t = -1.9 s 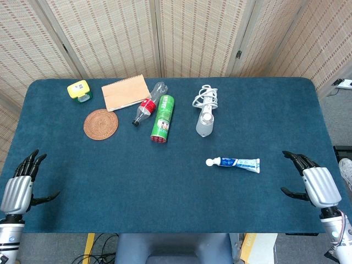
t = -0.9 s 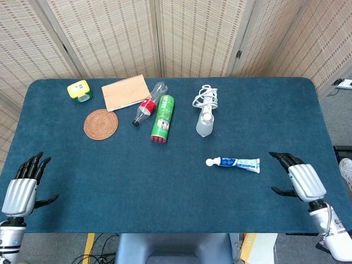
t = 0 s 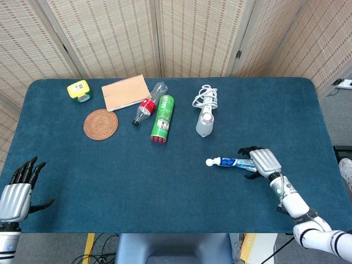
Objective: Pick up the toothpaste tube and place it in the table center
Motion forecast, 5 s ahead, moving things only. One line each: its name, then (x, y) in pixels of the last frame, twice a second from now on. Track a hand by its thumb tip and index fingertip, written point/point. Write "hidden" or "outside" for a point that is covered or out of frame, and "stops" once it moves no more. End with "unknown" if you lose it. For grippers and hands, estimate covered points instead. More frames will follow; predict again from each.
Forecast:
blue and white toothpaste tube: (234, 164) (234, 164) (234, 163) (231, 163) (212, 165) (183, 169) (157, 174) (143, 173) (135, 169) (132, 167) (133, 168)
left robot hand: (54, 199)/(46, 163) (54, 200)/(46, 164) (53, 200)/(45, 164) (55, 195)/(45, 159) (62, 178)/(48, 143) (59, 158)/(67, 134) (60, 147)/(92, 134) (78, 147)/(111, 137) (88, 146)/(121, 136) (95, 146)/(125, 133) (102, 150)/(125, 131)
right robot hand: (245, 176)/(239, 152) (237, 171)/(232, 154) (234, 168)/(232, 156) (231, 167)/(229, 156) (214, 169)/(212, 158) (187, 174)/(185, 163) (162, 178)/(161, 166) (148, 178)/(147, 166) (140, 174)/(139, 163) (135, 172)/(135, 161) (135, 173)/(135, 162)

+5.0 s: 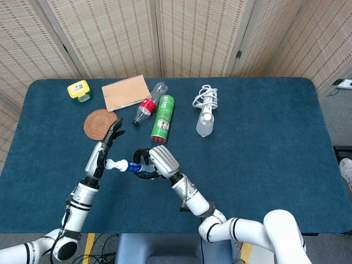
blue and white toothpaste tube: (133, 168) (133, 168) (135, 169) (138, 170) (140, 178) (137, 181) (137, 180) (137, 180) (139, 180) (141, 182) (158, 174)
left robot hand: (102, 150)/(125, 131) (108, 152)/(129, 131) (111, 155)/(135, 134) (110, 155)/(131, 132) (118, 172)/(137, 136) (127, 178)/(145, 143) (131, 182)/(149, 147) (135, 184)/(151, 150) (136, 185)/(153, 152) (130, 177)/(146, 145) (108, 158)/(120, 136)
right robot hand: (135, 173)/(135, 162) (135, 173)/(135, 162) (134, 174)/(134, 163) (138, 175)/(138, 164) (140, 182)/(138, 169) (135, 185)/(135, 172) (134, 183)/(134, 171) (135, 184)/(134, 171) (136, 184)/(135, 172) (140, 185)/(139, 173) (161, 178)/(155, 167)

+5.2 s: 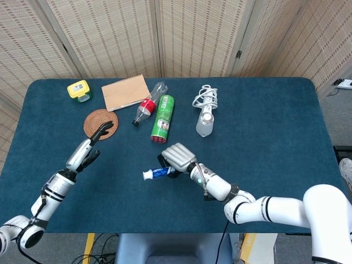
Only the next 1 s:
blue and white toothpaste tube: (165, 171) (181, 167) (182, 169)
left robot hand: (99, 151)/(109, 132) (98, 152)/(106, 134) (96, 157)/(88, 134)
right robot hand: (169, 175)/(161, 165) (186, 171)/(173, 153) (206, 165)/(193, 136)

